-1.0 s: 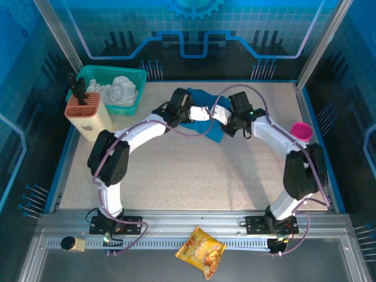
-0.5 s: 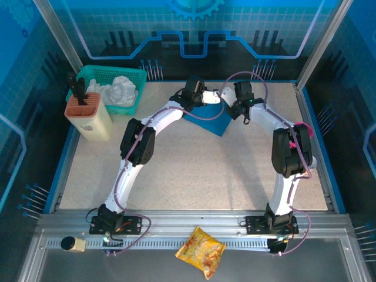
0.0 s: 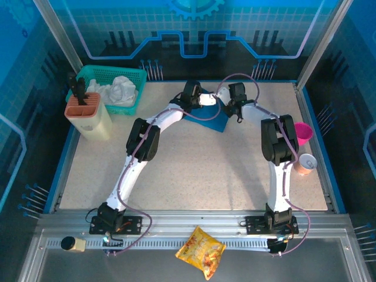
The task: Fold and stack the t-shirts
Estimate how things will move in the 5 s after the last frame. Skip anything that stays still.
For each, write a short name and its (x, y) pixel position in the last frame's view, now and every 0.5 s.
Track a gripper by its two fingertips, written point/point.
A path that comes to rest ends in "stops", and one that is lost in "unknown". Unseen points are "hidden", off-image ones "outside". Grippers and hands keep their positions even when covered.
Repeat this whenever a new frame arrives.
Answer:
blue t-shirt: (210, 109) (206, 106) (204, 105) (204, 105) (203, 103) (202, 100) stops
robot's left gripper: (200, 93)/(200, 94) (195, 82)/(196, 93) (168, 54)/(177, 69) (152, 61)/(173, 68) (172, 116)/(186, 116) (176, 117)/(189, 117) (176, 110)/(190, 110) (162, 100)/(182, 102) (127, 106)/(149, 108) (120, 130)/(141, 130) (120, 132)/(140, 131)
robot's right gripper: (228, 105)/(228, 105) (224, 100)/(229, 96) (225, 90)/(237, 87) (225, 101)/(235, 103) (220, 120)/(222, 121) (221, 111)/(222, 111) (220, 109)/(223, 110) (237, 83)/(245, 84) (248, 140)/(270, 136) (244, 140)/(263, 138) (242, 129)/(261, 126)

